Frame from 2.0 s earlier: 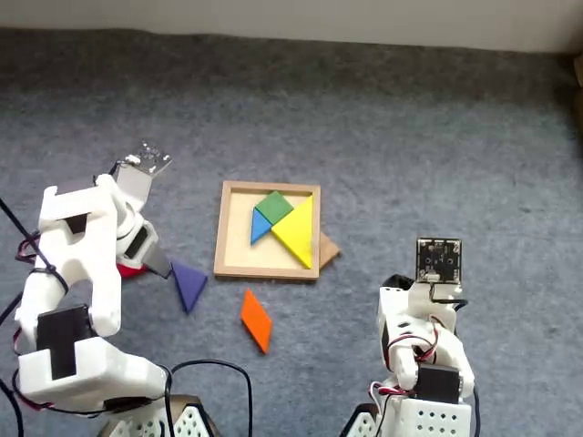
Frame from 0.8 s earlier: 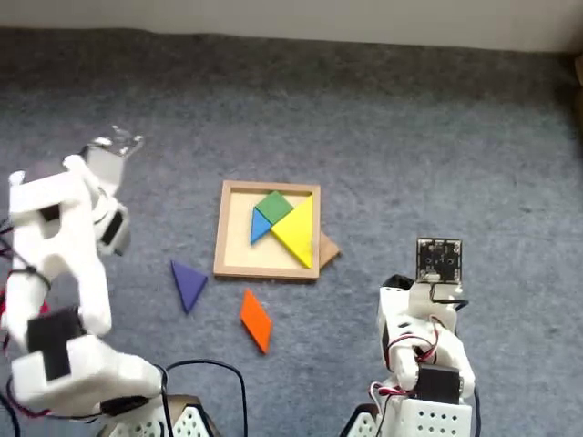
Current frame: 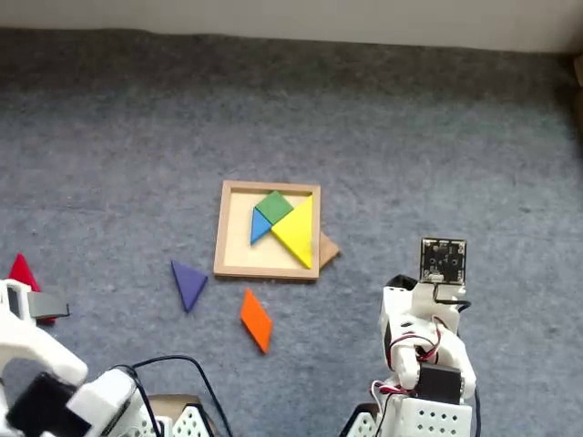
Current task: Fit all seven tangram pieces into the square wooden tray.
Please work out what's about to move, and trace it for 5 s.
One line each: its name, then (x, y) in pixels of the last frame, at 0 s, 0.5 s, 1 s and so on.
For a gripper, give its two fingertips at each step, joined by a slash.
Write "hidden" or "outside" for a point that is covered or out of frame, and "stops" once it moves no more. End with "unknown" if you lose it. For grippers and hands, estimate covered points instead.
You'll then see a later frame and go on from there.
large red triangle: (25, 295) (25, 295) (27, 294) (28, 293) (29, 292) (38, 287) (60, 274) (78, 264) stops
left gripper: (69, 310)/(18, 310) (51, 305)/(13, 304) (55, 293)/(14, 294) (57, 288)/(15, 291) (61, 291)/(16, 291) (60, 288)/(23, 284) (78, 275)/(45, 267) (95, 264)/(62, 253) (103, 267)/(63, 252) stops

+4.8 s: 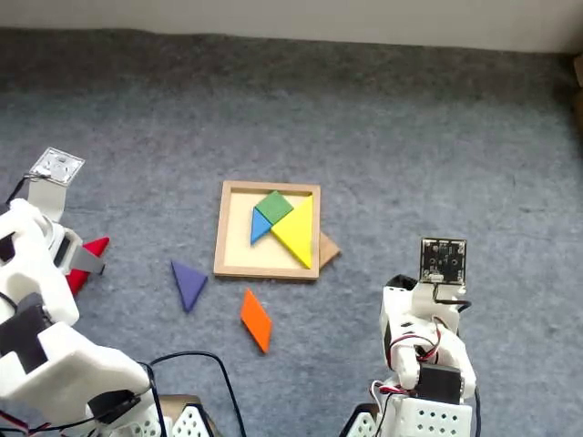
large red triangle: (77, 262) (79, 265) (84, 264) (100, 248) (127, 236) (195, 239) (250, 242) (254, 247) (257, 251) stops
left gripper: (102, 269)/(63, 254) (103, 270)/(66, 254) (106, 268)/(72, 251) (123, 254)/(89, 234) (147, 244)/(116, 221) (202, 251)/(185, 224) (248, 259)/(241, 226) (256, 264)/(250, 227) (265, 270)/(259, 229) (258, 256)/(250, 218) (249, 241)/(238, 211)

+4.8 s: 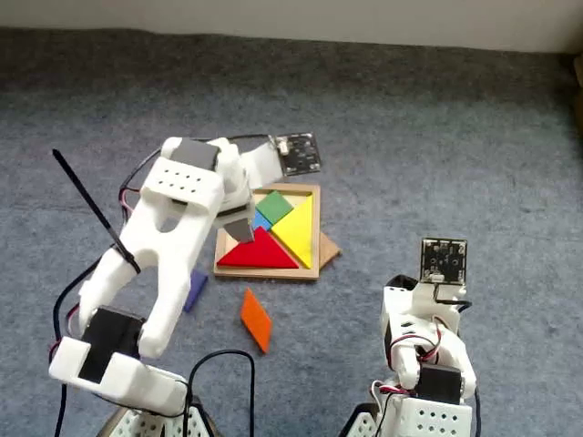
left gripper: (247, 240)/(237, 208) (251, 243)/(241, 216) (255, 245)/(245, 225) (236, 243)/(229, 232) (251, 250)/(245, 239) (246, 244)/(233, 229) (214, 242)/(183, 228) (206, 278)/(174, 266) (218, 290)/(180, 270) (226, 300)/(184, 274) (224, 303)/(182, 282)

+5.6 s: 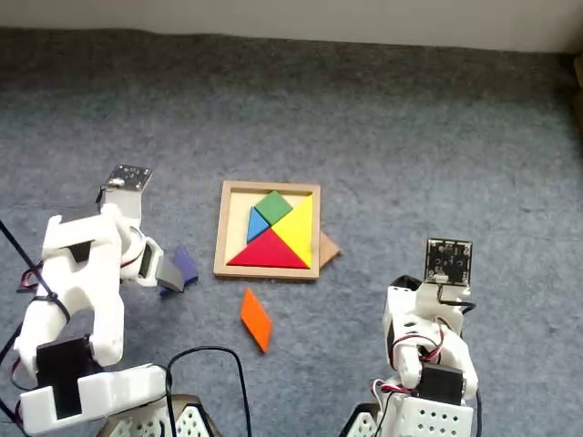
purple triangle: (179, 272) (179, 272) (179, 272) (182, 274) (183, 276) (184, 276) (185, 279) (182, 275) (204, 260) (231, 241) (258, 221)
left gripper: (182, 288)/(148, 278) (204, 293)/(163, 283) (223, 291)/(181, 279) (220, 278)/(179, 265) (216, 279)/(178, 265) (216, 286)/(181, 271) (212, 284)/(178, 269) (207, 280)/(175, 265) (232, 262)/(199, 252) (262, 239)/(227, 235) (291, 217)/(253, 218)

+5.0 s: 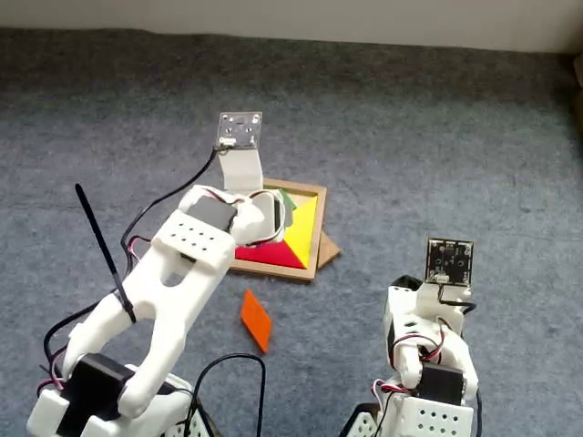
purple triangle: (258, 221) (294, 285) (341, 373) (348, 397) stops
orange parallelogram: (256, 320) (256, 320) (256, 320) (256, 320) (256, 320) (256, 320) (256, 320) (256, 320) (256, 320) (257, 320) (240, 275)
left gripper: (291, 217)/(253, 218) (282, 201)/(251, 210) (265, 180)/(243, 196) (257, 166)/(235, 182) (211, 173)/(188, 190) (192, 174)/(169, 192) (160, 173)/(140, 192) (121, 171)/(106, 193) stops
right gripper: (400, 284)/(435, 294) (400, 284)/(435, 294) (400, 284)/(435, 294) (400, 287)/(435, 296) (394, 297)/(432, 301) (362, 287)/(406, 286) (311, 299)/(354, 289) (247, 326)/(286, 303) (233, 337)/(271, 315) (237, 340)/(270, 318) (222, 293)/(255, 276)

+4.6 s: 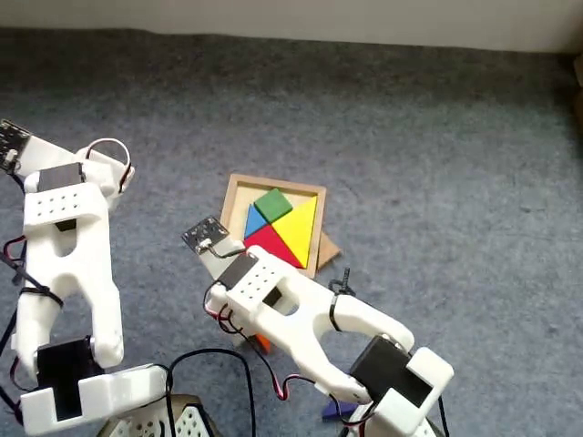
orange parallelogram: (257, 320) (236, 264) (223, 219) (239, 222) (239, 225) (238, 228) stops
right gripper: (239, 341)/(271, 319) (218, 281)/(251, 265) (206, 231)/(239, 222) (220, 226)/(254, 221) (220, 229)/(254, 223) (221, 232)/(254, 224) (234, 235)/(268, 226) (266, 236)/(301, 227) (299, 238)/(335, 229) (310, 241)/(347, 235) (306, 245)/(344, 242)

